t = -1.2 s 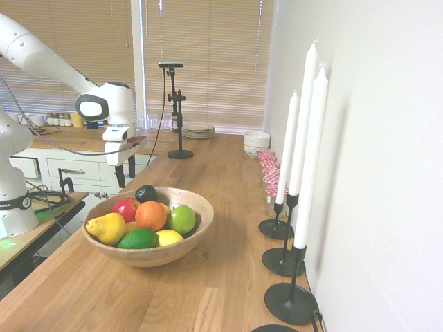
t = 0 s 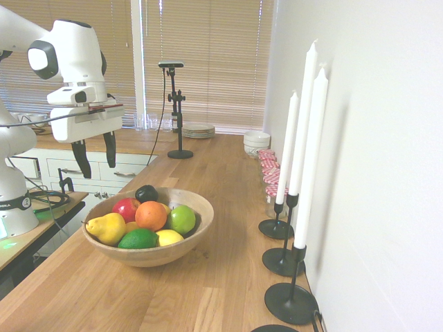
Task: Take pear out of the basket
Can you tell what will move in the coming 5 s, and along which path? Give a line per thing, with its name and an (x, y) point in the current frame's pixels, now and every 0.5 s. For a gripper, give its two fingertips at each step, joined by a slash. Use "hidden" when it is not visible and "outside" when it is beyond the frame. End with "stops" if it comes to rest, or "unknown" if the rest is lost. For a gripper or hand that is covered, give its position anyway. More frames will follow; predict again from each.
yellow pear: (107, 229) (107, 229) (107, 229) (107, 229) (107, 229) (106, 228) (107, 218) (121, 169) (161, 131) (182, 140) (201, 177)
robot gripper: (88, 178)/(112, 167) (83, 203)/(111, 187) (95, 230)/(122, 210) (100, 243)/(126, 221) (100, 245)/(125, 223) (100, 244)/(123, 225) (101, 234)/(123, 215) (117, 183)/(135, 168) (162, 139)/(167, 130) (184, 149)/(185, 140) (203, 186)/(203, 177)

